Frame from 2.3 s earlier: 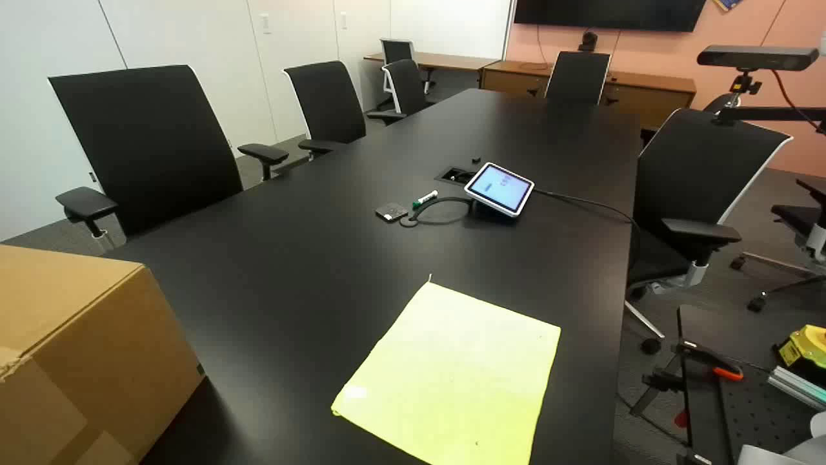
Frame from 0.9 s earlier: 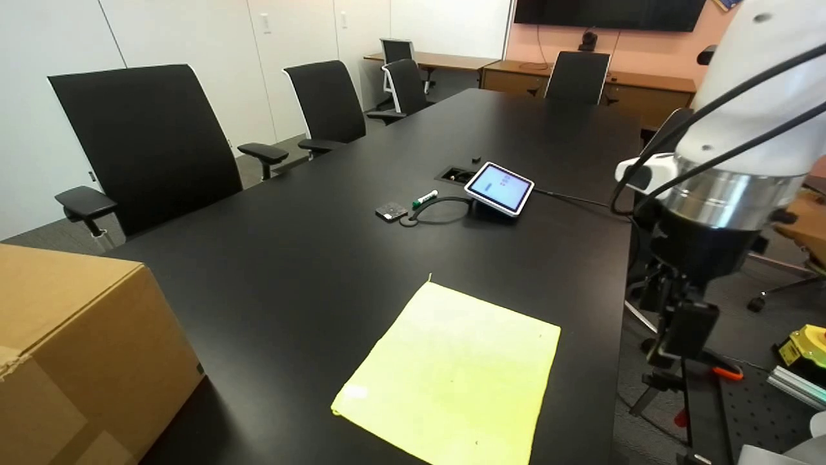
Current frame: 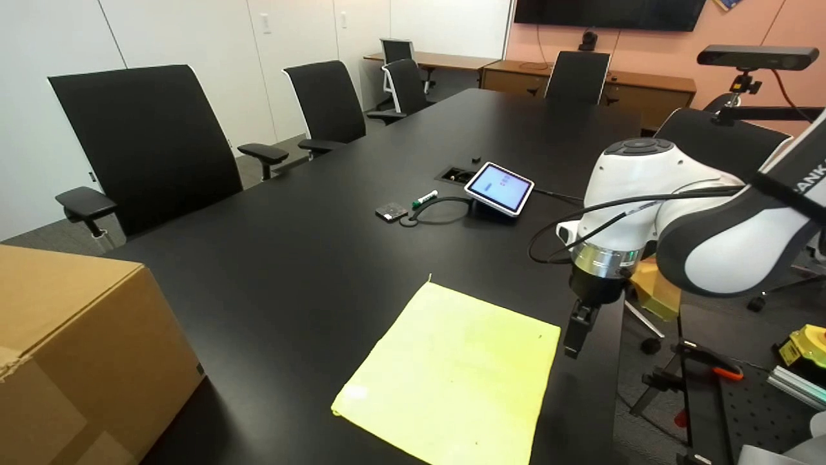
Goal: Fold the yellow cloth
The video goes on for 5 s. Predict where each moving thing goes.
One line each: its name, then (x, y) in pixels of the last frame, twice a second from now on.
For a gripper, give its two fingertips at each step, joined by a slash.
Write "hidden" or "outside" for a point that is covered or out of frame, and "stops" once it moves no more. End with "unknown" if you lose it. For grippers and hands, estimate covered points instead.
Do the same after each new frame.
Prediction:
yellow cloth: (457, 377) (457, 377) (457, 377) (457, 377) (457, 377) (457, 377) (457, 376) (453, 376) (440, 374) (422, 370) (416, 364)
gripper: (584, 323)/(571, 354) (567, 327)/(551, 354) (555, 319)/(538, 343) (553, 315)/(537, 339) (551, 315)/(536, 339) (543, 325)/(532, 344) (535, 338)/(533, 342) (531, 333)/(530, 335) (493, 313)/(492, 315) (457, 293)/(455, 295) (436, 289)/(433, 290)

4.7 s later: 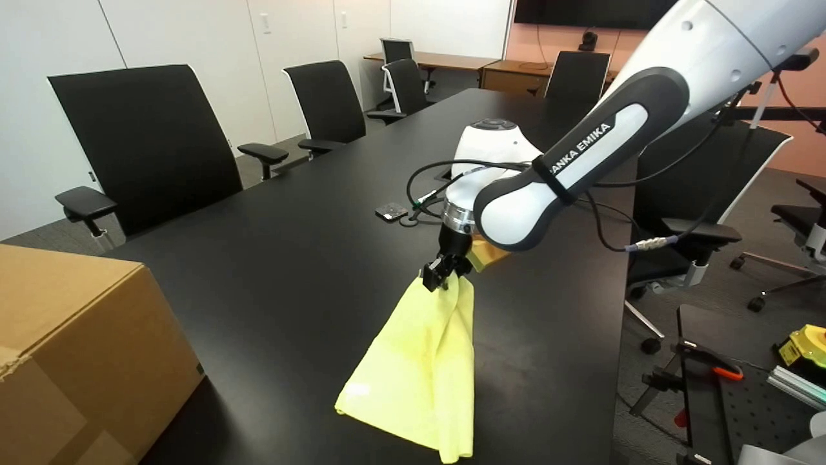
gripper: (445, 289)/(443, 291) (428, 286)/(424, 287) (419, 257)/(395, 263) (437, 279)/(404, 298) (464, 327)/(441, 367) (478, 378)/(463, 434) (484, 399)/(472, 463) (481, 389)/(471, 450) (473, 376)/(461, 434) (469, 370)/(456, 426) (472, 378)/(461, 436)

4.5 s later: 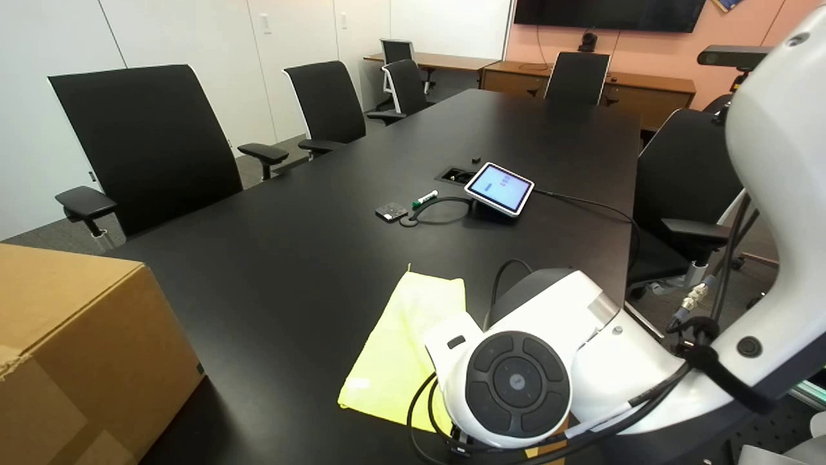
yellow cloth: (416, 359) (416, 359) (416, 359) (416, 359) (416, 359) (417, 359) (413, 356) (401, 349) (387, 344) stops
gripper: (469, 370)/(456, 426) (472, 379)/(461, 437) (471, 377)/(460, 434) (467, 365)/(455, 419) (465, 382)/(460, 410) (466, 404)/(466, 405) (437, 392)/(436, 394) (401, 375)/(400, 376) (350, 346)/(349, 347) (325, 333)/(323, 334) (323, 313)/(319, 318)

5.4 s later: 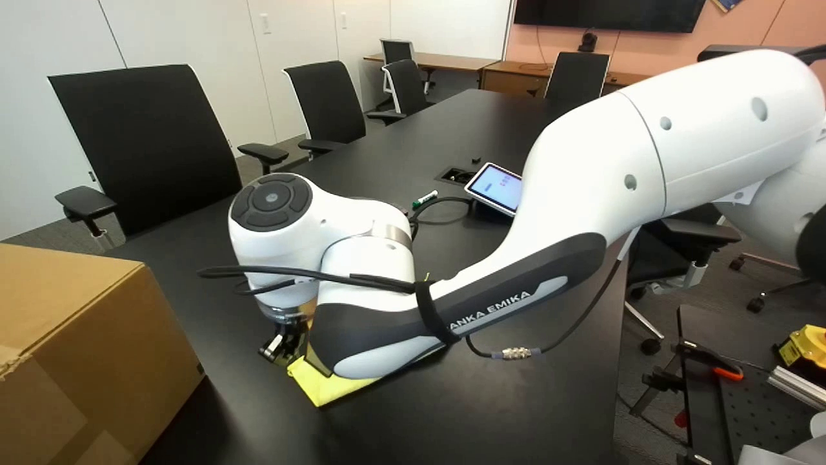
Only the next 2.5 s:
gripper: (316, 325)/(295, 350) (356, 321)/(323, 372) (416, 318)/(381, 369) (481, 325)/(446, 376) (577, 304)/(563, 355) (638, 275)/(640, 316)

